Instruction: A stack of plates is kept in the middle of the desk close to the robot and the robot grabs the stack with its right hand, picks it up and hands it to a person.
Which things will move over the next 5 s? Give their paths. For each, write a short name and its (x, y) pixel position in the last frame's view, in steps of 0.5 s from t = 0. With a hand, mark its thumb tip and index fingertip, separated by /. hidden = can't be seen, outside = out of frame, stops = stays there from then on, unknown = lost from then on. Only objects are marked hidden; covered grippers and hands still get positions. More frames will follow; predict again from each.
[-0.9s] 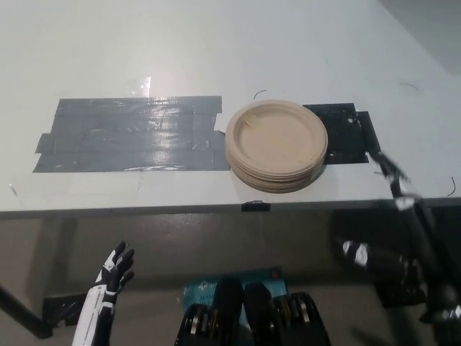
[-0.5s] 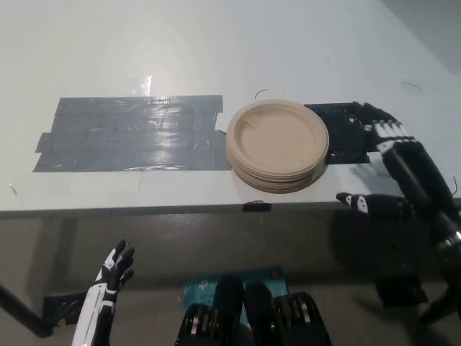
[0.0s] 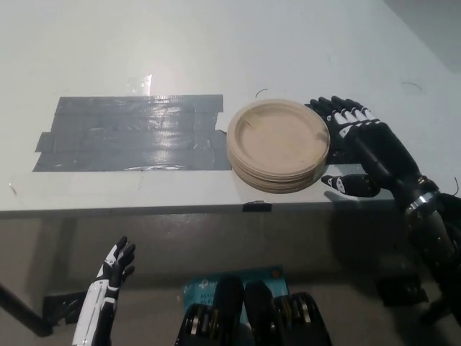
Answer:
stack of beige paper plates: (277, 146) (277, 146) (277, 146) (273, 145) (264, 133) (263, 124) (258, 126) (250, 101) (254, 83) (246, 54) hidden
right robot hand: (322, 180)/(310, 102) (316, 191)/(297, 117) (307, 191)/(285, 128) (299, 188)/(271, 130) (284, 177)/(260, 142) (269, 169)/(253, 134) (251, 169)/(245, 131) (243, 153)/(241, 109) (246, 128)/(244, 88) (235, 100)/(233, 55) (235, 125)/(230, 54)
human hand: outside outside outside outside outside outside outside (295, 4)/(289, 18) (250, 20)/(237, 44) (249, 32)/(243, 40) outside

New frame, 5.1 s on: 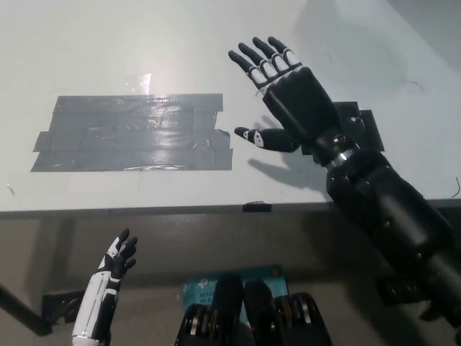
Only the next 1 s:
right robot hand: (235, 130)/(230, 53) (264, 192)/(271, 113) (296, 298)/(316, 218)

